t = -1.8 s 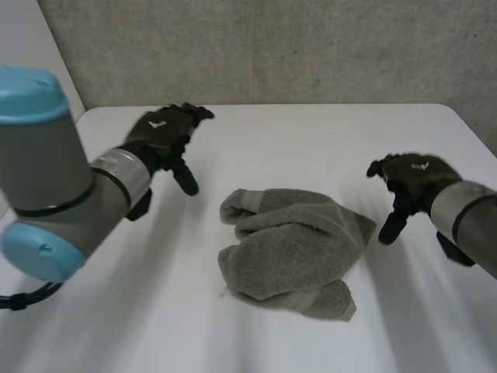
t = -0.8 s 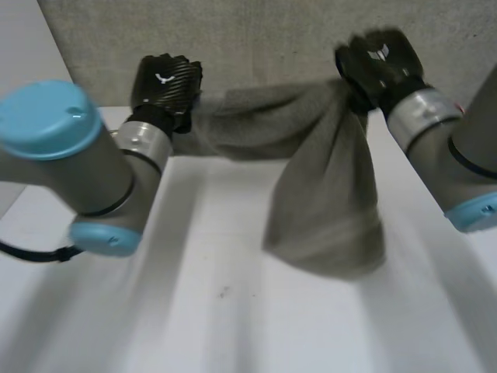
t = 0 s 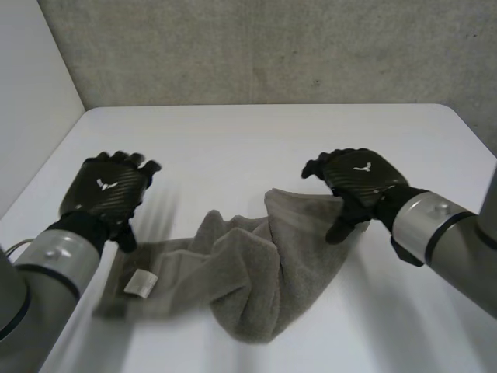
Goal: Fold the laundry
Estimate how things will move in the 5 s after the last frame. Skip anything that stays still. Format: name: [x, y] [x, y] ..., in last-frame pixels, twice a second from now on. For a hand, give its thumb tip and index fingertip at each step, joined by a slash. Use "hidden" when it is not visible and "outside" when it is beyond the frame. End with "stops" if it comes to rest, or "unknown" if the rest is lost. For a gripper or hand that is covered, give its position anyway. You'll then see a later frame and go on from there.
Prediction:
gray towel: [241, 264] [238, 269] [234, 271] [229, 274] [228, 238] [232, 259] [220, 204] [233, 137] [253, 213] stops
left hand: [130, 249]/[158, 167] [192, 274]/[213, 215] [193, 265]/[212, 223] [189, 246]/[203, 222] [161, 181]/[174, 156] [144, 263]/[158, 234] [137, 187]/[147, 158] [140, 150]/[149, 125] [165, 263]/[176, 246] [163, 256]/[173, 240] [161, 251]/[171, 235]
right hand: [331, 239]/[304, 174] [363, 256]/[333, 197] [331, 234]/[302, 191] [295, 213]/[266, 185] [307, 161]/[272, 110] [280, 248]/[245, 205] [296, 153]/[281, 123] [342, 161]/[318, 110] [349, 253]/[318, 199] [330, 234]/[305, 199] [326, 229]/[310, 208]

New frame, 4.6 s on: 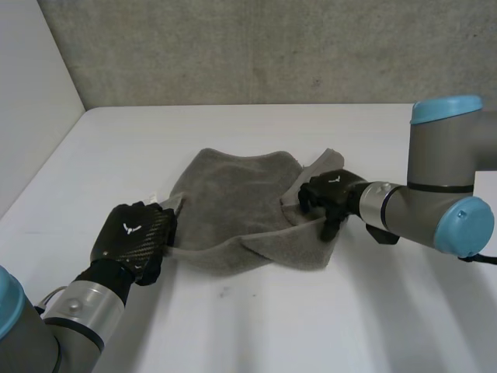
gray towel: [253, 211] [252, 211] [255, 216] [256, 219] [256, 219] [265, 207] [269, 191] [255, 219] [256, 138] [257, 115] [257, 189]
left hand: [162, 255]/[172, 239] [161, 250]/[170, 234] [159, 244]/[181, 195] [174, 243]/[203, 202] [185, 244]/[215, 221] [163, 216]/[190, 193] [114, 179]/[137, 149] [100, 181]/[120, 152] [112, 116]/[124, 88] [115, 124]/[123, 96] [127, 212]/[135, 189]
right hand: [326, 238]/[304, 208] [326, 227]/[311, 207] [363, 224]/[348, 201] [374, 230]/[358, 204] [371, 237]/[354, 210] [382, 218]/[364, 192] [408, 174]/[387, 149] [412, 170]/[384, 146] [401, 112]/[378, 82] [395, 127]/[381, 96] [384, 237]/[377, 214]

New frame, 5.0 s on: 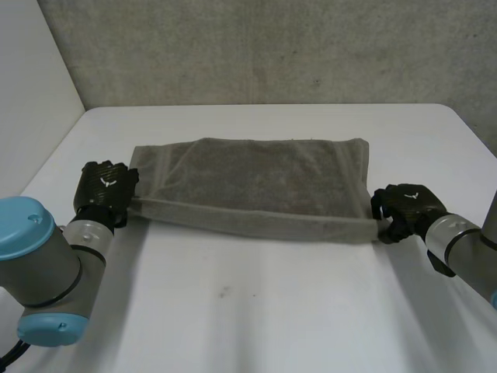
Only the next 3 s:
gray towel: [257, 189] [261, 199] [278, 242] [271, 229] [266, 219] [266, 219] [294, 221]
left hand: [127, 212]/[135, 189] [127, 245]/[136, 221] [131, 237]/[144, 212] [128, 212]/[143, 163] [128, 200]/[141, 127] [131, 211]/[135, 135] [135, 215]/[140, 139]
right hand: [384, 237]/[377, 214] [414, 249]/[398, 225] [426, 239]/[403, 216] [413, 204]/[394, 159] [408, 209]/[388, 147] [422, 248]/[409, 215] [462, 226]/[452, 202]

